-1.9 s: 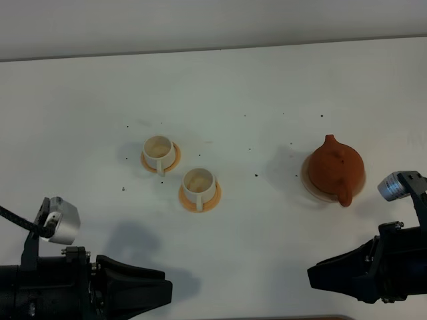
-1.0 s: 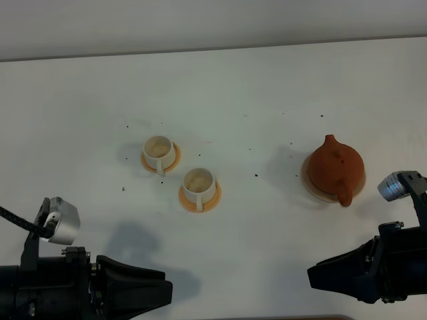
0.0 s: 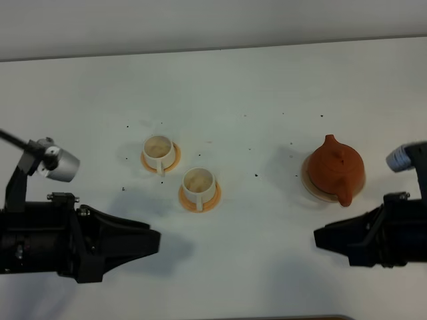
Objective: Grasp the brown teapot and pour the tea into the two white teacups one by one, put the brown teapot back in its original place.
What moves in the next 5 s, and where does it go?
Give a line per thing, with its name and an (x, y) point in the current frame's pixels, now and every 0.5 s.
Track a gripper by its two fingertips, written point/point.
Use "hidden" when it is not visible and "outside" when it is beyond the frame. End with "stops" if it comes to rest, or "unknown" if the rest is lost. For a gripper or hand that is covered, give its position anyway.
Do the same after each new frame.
left gripper: (150, 228)/(159, 242) (61, 235)/(65, 247) outside outside outside outside outside outside outside outside outside
right gripper: (316, 239)/(324, 229) (322, 194)/(332, 184) (324, 181)/(334, 171) (324, 181)/(334, 171) (324, 181)/(334, 171) (324, 177)/(335, 167) (333, 148)/(341, 138) (345, 134)/(351, 127) (328, 159)/(344, 155) (336, 178)/(361, 175) (338, 187)/(363, 183)

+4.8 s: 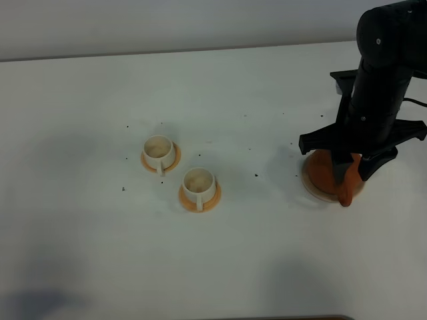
brown teapot: (336, 169) (336, 169) (336, 169) (336, 169) (336, 169) (337, 169) (338, 169) (325, 148) (312, 126) (288, 118) (268, 133)
right gripper: (339, 183)/(364, 180) (337, 192)/(361, 187) (338, 195)/(361, 190) (341, 192)/(363, 188) (343, 193)/(364, 189) (348, 193)/(361, 190) (352, 193)/(362, 190) (343, 173)/(352, 169) (332, 151)/(340, 145) (312, 139)/(318, 133) (295, 149)/(300, 142)

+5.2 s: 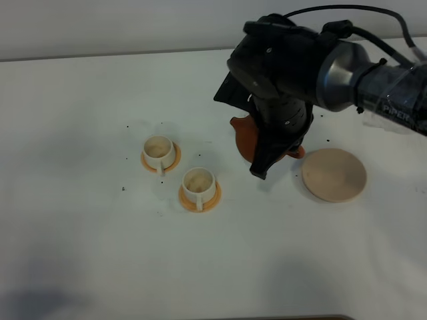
brown teapot: (264, 139) (269, 177) (257, 180) (249, 181) (244, 179) (244, 177) hidden hidden hidden hidden hidden
right gripper: (292, 154)/(296, 146) (297, 189)/(301, 181) (286, 188)/(289, 179) (279, 186)/(281, 176) (275, 181)/(276, 171) (274, 176)/(274, 166) (271, 165)/(269, 155) (269, 160)/(267, 151) (268, 155)/(265, 146) (266, 150)/(262, 141) (265, 146)/(261, 137)

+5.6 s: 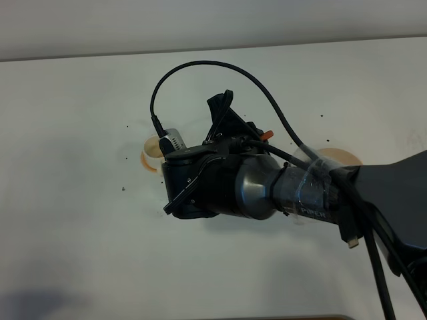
brown teapot: (237, 153) (236, 149) (234, 146) (233, 143) (229, 144) (227, 141) (226, 139) (226, 137) (226, 137) (231, 143) (235, 148)
right gripper: (263, 141)/(258, 133) (261, 135)/(256, 127) (260, 130)/(253, 122) (258, 125)/(252, 118) (252, 124)/(245, 117) (251, 121)/(243, 115) (250, 117)/(242, 111) (250, 116)/(241, 110) (250, 116)/(241, 110) (255, 126)/(248, 119) (261, 138)/(257, 129)

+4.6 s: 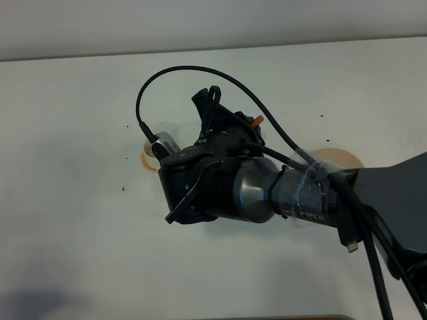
brown teapot: (232, 145) (235, 149) (234, 163) (228, 160) (221, 144) (213, 129) (203, 128) (196, 133) hidden hidden (186, 109)
right gripper: (257, 129)/(250, 121) (262, 140)/(259, 132) (265, 164)/(266, 155) (262, 163)/(264, 154) (254, 147)/(256, 138) (246, 131)/(248, 122) (235, 125)/(234, 117) (222, 120)/(220, 112) (215, 108)/(211, 100) (213, 103)/(208, 95) (212, 98)/(206, 90)

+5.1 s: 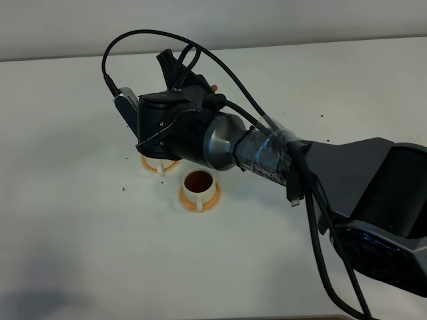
brown teapot: (186, 109) (184, 118) (181, 113) (181, 110) (180, 107) (179, 105) (178, 102) (178, 99) (178, 97) (177, 95) (177, 93)
right gripper: (211, 97)/(206, 89) (208, 102)/(201, 95) (204, 95)/(197, 89) (203, 90)/(196, 85) (202, 86)/(194, 81) (201, 83)/(193, 77) (199, 80)/(190, 74) (198, 76)/(189, 72) (196, 74)/(188, 69) (195, 72)/(187, 67) (195, 69)/(186, 65)

